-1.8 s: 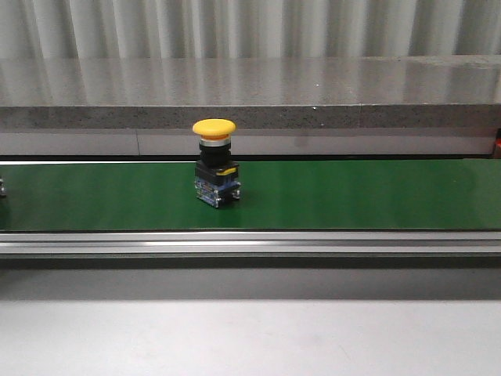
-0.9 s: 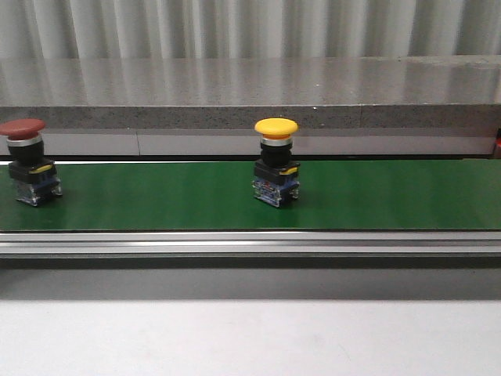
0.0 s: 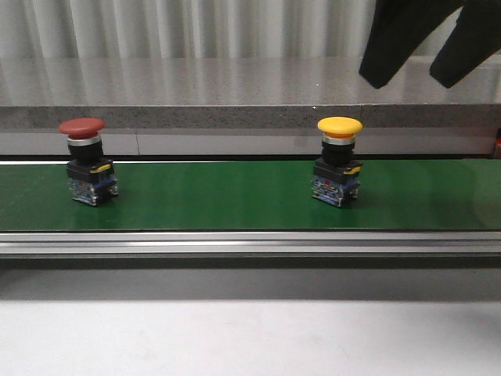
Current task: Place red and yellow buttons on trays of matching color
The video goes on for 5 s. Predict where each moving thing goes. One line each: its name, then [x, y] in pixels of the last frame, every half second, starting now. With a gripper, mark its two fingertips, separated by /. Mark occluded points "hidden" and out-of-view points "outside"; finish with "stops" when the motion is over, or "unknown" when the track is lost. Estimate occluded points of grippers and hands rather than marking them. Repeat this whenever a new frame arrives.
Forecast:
yellow mushroom push button: [337, 161] [369, 161] hidden hidden hidden hidden hidden hidden hidden hidden hidden
red mushroom push button: [88, 161] [119, 161] [151, 161] [184, 161] [216, 161] [249, 161] [280, 161] [313, 160] [346, 160] [380, 160] [413, 158]
black robot gripper: [371, 82]/[441, 82] [351, 156]/[408, 144] outside outside outside outside outside outside outside outside [471, 109]/[499, 103]

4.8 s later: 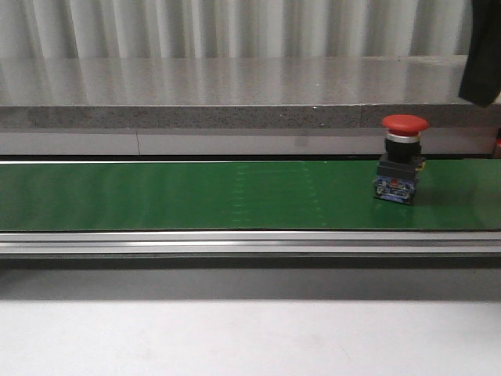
red mushroom push button: [401, 160] [431, 155] [462, 150] hidden hidden hidden hidden hidden hidden hidden hidden
black robot gripper: [474, 102]/[499, 96] [468, 120]/[495, 113] [463, 137]/[490, 131] outside outside outside outside outside outside outside outside

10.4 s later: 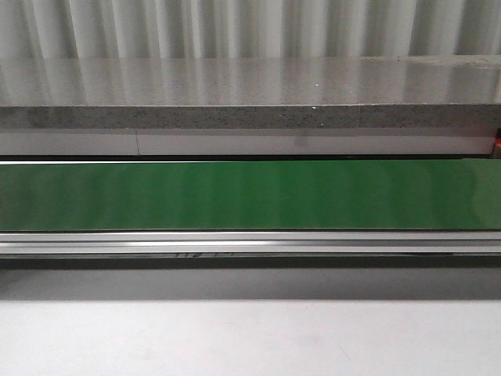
red mushroom push button: hidden hidden hidden hidden [12, 164] [42, 163] [71, 163] [104, 163] [137, 162] [170, 162] [203, 162]

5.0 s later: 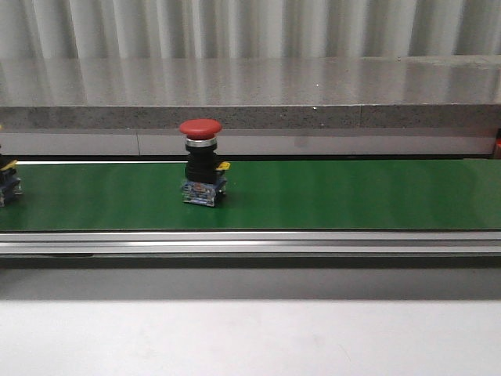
red mushroom push button: [203, 162] [235, 162] [267, 162] [301, 162] [334, 161] [368, 148] [413, 102] hidden hidden hidden hidden
yellow mushroom push button: [0, 164] [21, 164] [50, 164] [83, 163] [115, 163] [147, 162] [180, 162] [211, 162] [242, 161] [277, 161] [311, 161]
black robot gripper: outside outside outside [394, 116]/[440, 105] [358, 146]/[396, 130] [354, 137]/[382, 126] [399, 88]/[427, 81] outside outside outside outside

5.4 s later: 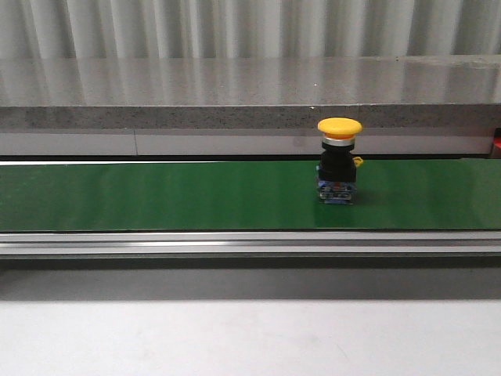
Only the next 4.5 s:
yellow mushroom push button: [338, 161] [373, 161] [407, 161] [435, 160] [461, 158] [492, 132] hidden hidden hidden hidden
black robot gripper: outside outside [488, 53]/[499, 55] [478, 86]/[499, 84] [465, 126]/[497, 121] [484, 115]/[499, 110] outside outside outside outside

